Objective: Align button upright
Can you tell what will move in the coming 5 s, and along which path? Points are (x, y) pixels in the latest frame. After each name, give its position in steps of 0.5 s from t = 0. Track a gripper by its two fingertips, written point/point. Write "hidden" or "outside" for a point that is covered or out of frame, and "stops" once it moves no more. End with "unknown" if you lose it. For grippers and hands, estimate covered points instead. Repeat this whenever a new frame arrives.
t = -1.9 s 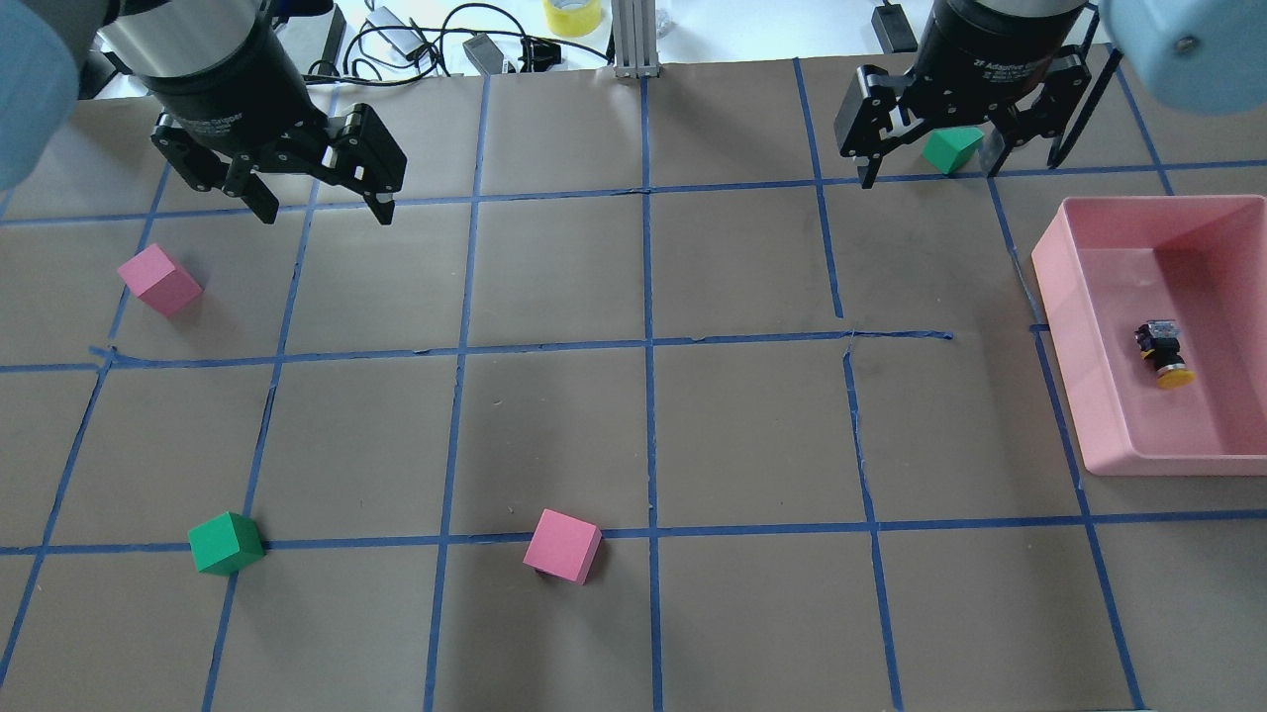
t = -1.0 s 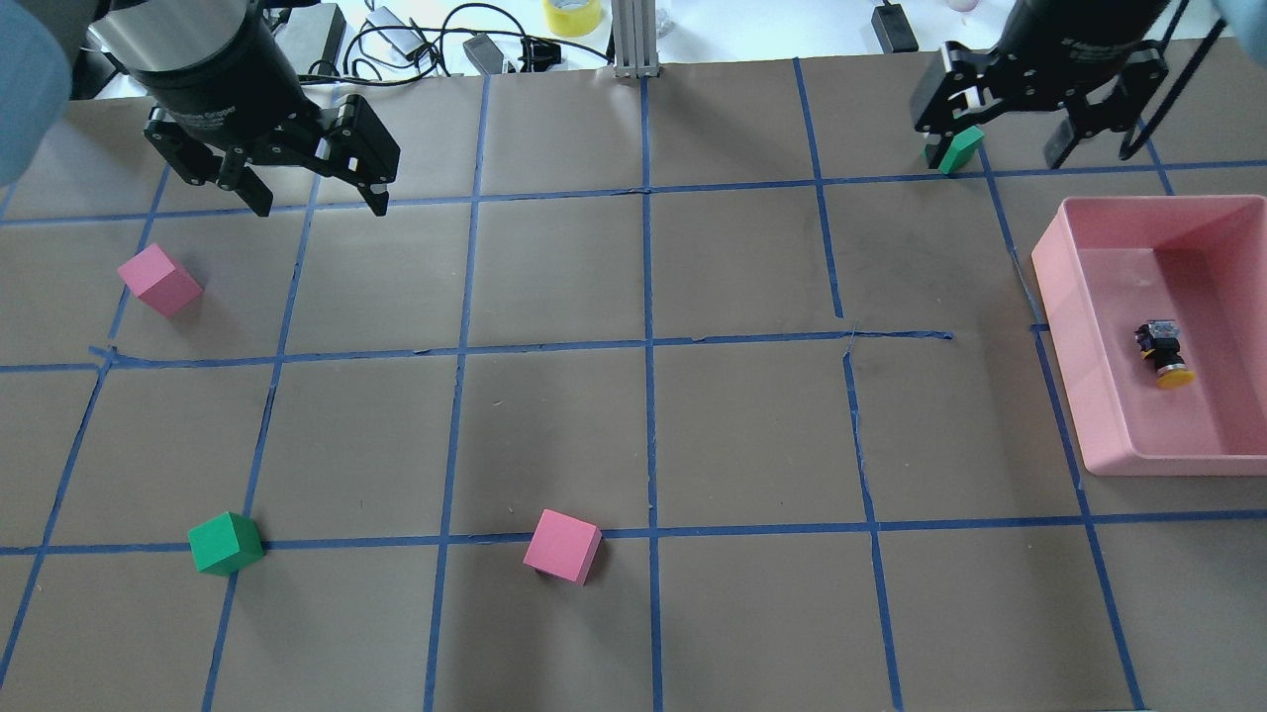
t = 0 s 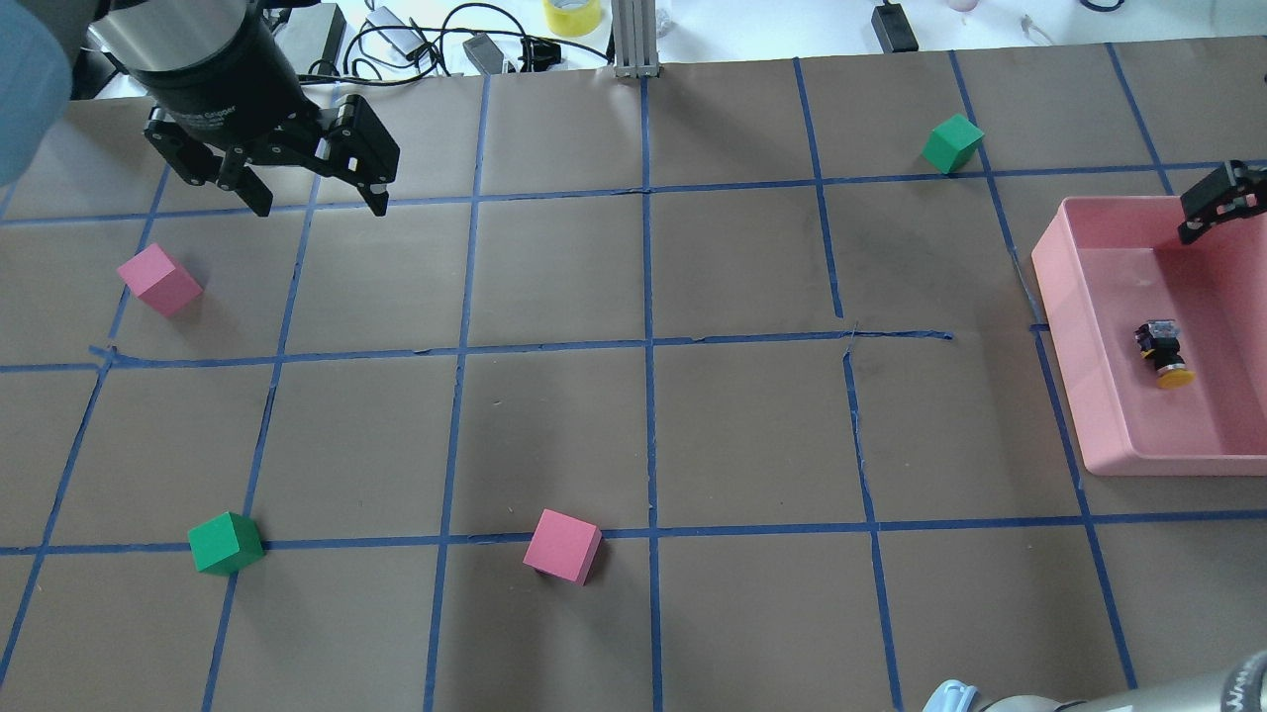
yellow-capped black push button: (1164, 352) (1164, 352) (1164, 352) (1164, 352) (1164, 352) (1163, 352) (1162, 353) (1160, 354) (1148, 310) (1134, 257) (1119, 205)
robot's right gripper: (1191, 233)/outside (1154, 285)/(1234, 289) (1136, 300)/(1212, 304) (1129, 308)/(1204, 312) (1122, 317)/(1196, 321) (1119, 329)/(1192, 332) (1120, 332)/(1187, 334) (1133, 336)/(1170, 336) (1152, 316)/(1186, 317) (1186, 263)/(1222, 263) (1128, 175)/(1167, 174)

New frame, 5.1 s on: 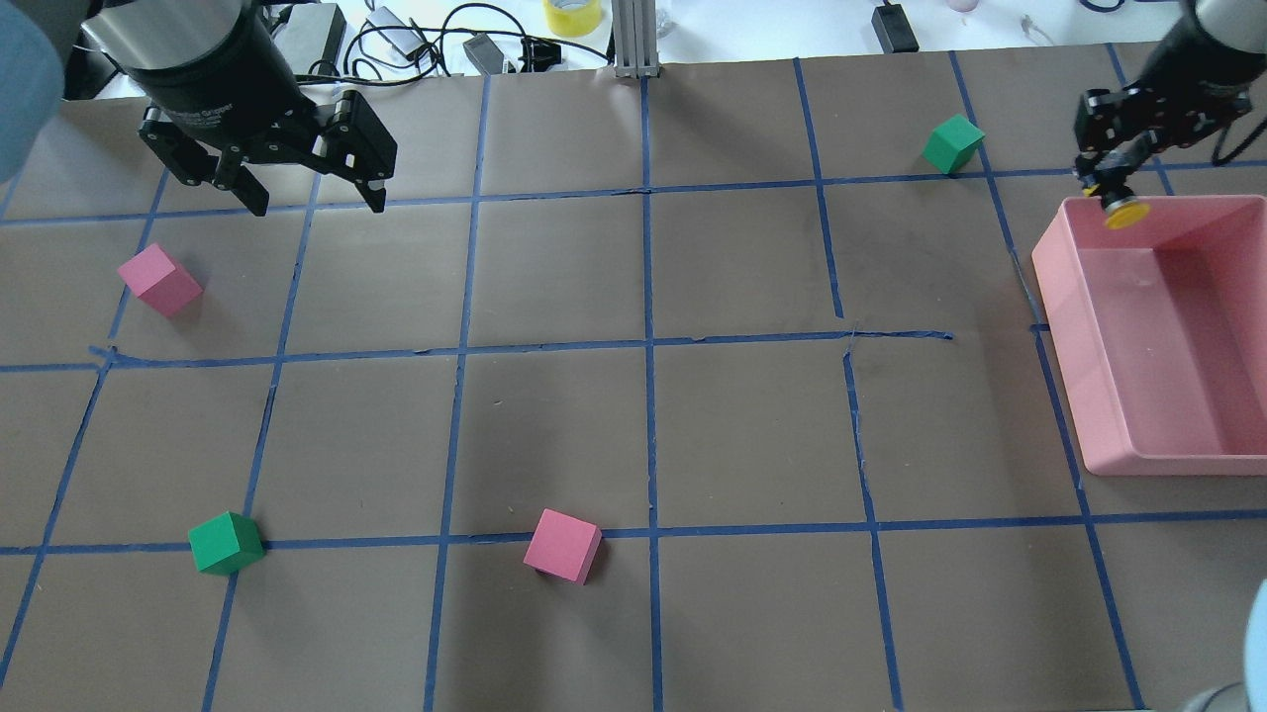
yellow-capped black push button: (1116, 194) (943, 220) (779, 247) (732, 277) (685, 307) (639, 336) stops
robot's right gripper: (1086, 167)/(1126, 166) (870, 183)/(908, 186) (740, 235)/(774, 241) (659, 274)/(690, 281) (630, 303)/(659, 309) (629, 314)/(659, 319) (631, 320)/(661, 325) (629, 319)/(665, 325) (613, 300)/(683, 307) (686, 257)/(767, 260) (844, 225)/(943, 223)

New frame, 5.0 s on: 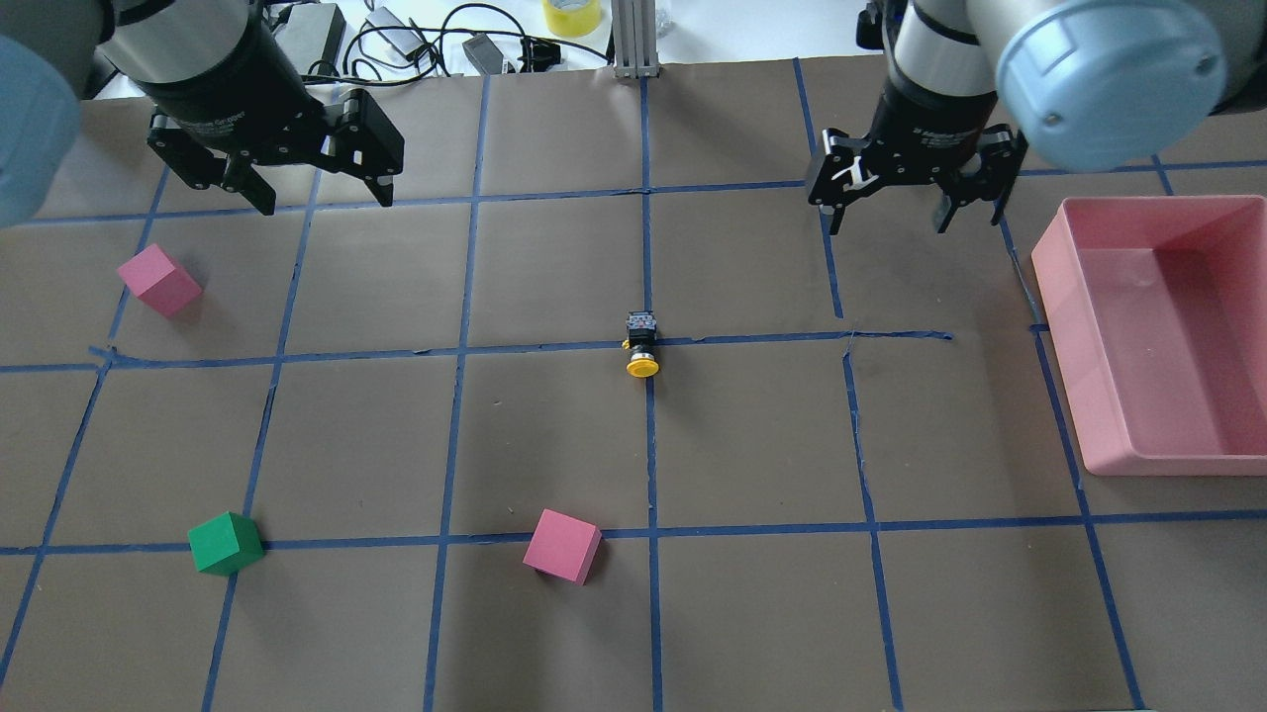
robot's left gripper: (277, 205)/(386, 198) (276, 202)/(385, 195) (276, 201)/(385, 194) (277, 201)/(386, 195) (311, 198)/(416, 189) (408, 216)/(505, 216) (491, 276)/(580, 276) (534, 304)/(615, 299) (556, 330)/(632, 320) (572, 347)/(644, 334) (582, 353)/(652, 337)
robot's right gripper: (836, 226)/(934, 225) (891, 212)/(996, 206) stops

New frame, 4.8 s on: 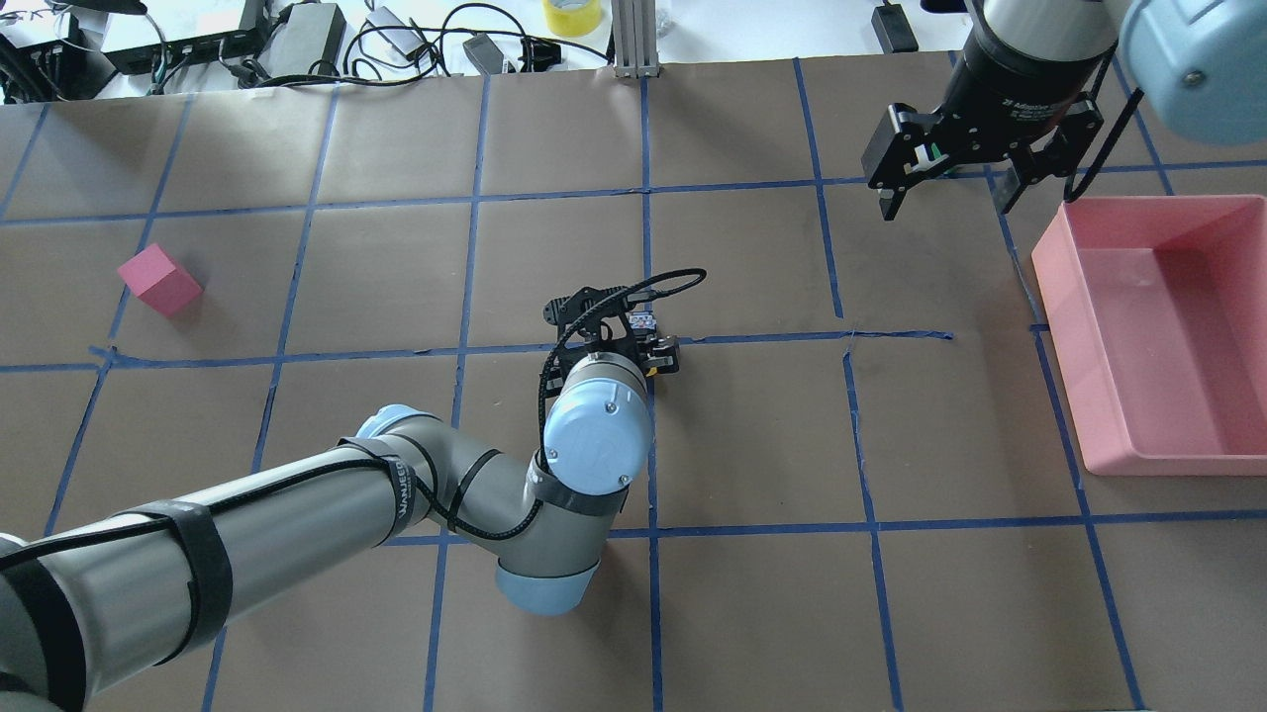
yellow-capped black push button: (641, 344) hidden hidden hidden hidden hidden (659, 301) (667, 298) (665, 317) (661, 326) (659, 328)
robot's left gripper: (575, 353)/(647, 338) (592, 357)/(658, 340) (603, 358)/(668, 349) (622, 352)/(652, 349) (627, 339)/(656, 336) (633, 309)/(664, 303) (639, 311)/(668, 296) (660, 310)/(679, 284) (665, 331)/(681, 306) (636, 338)/(652, 314) (643, 340)/(660, 312)

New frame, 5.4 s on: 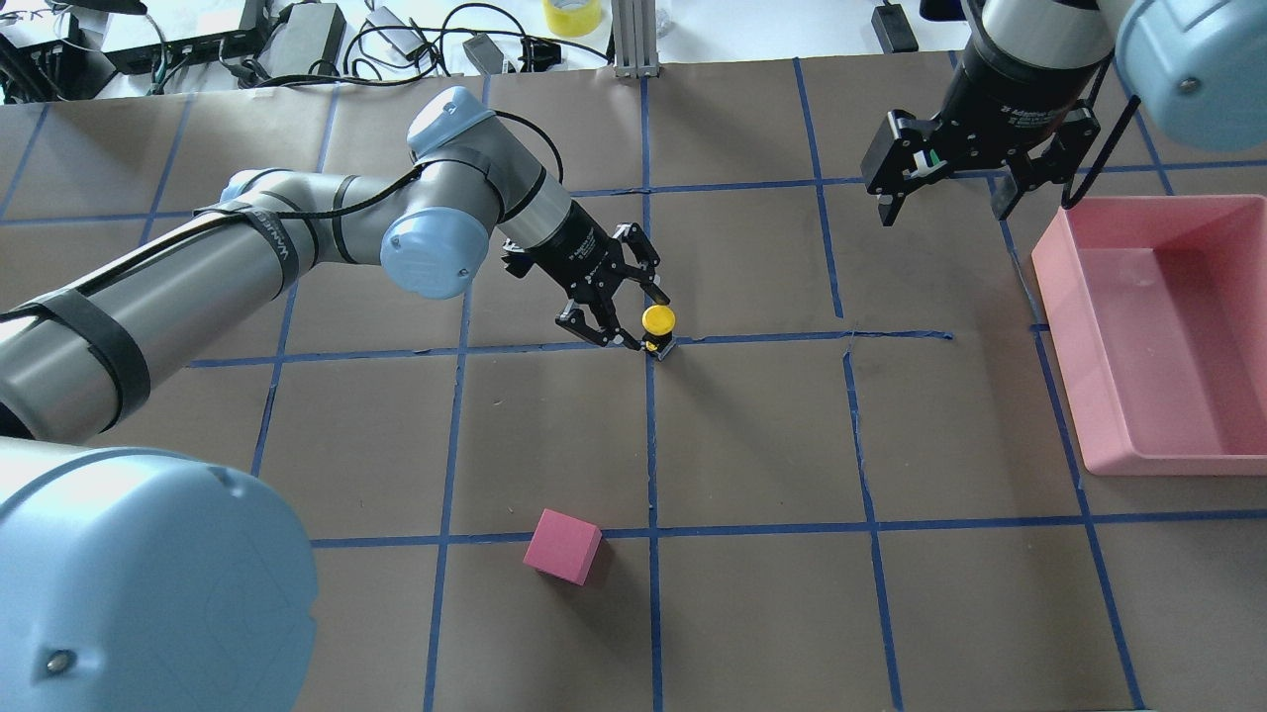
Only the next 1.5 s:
robot's left gripper: (636, 342)/(662, 301) (609, 291)/(641, 241) (536, 230)/(590, 168) (399, 217)/(497, 187)
robot's right gripper: (890, 217)/(993, 212) (890, 215)/(994, 209) (886, 204)/(991, 200) (876, 189)/(980, 186)

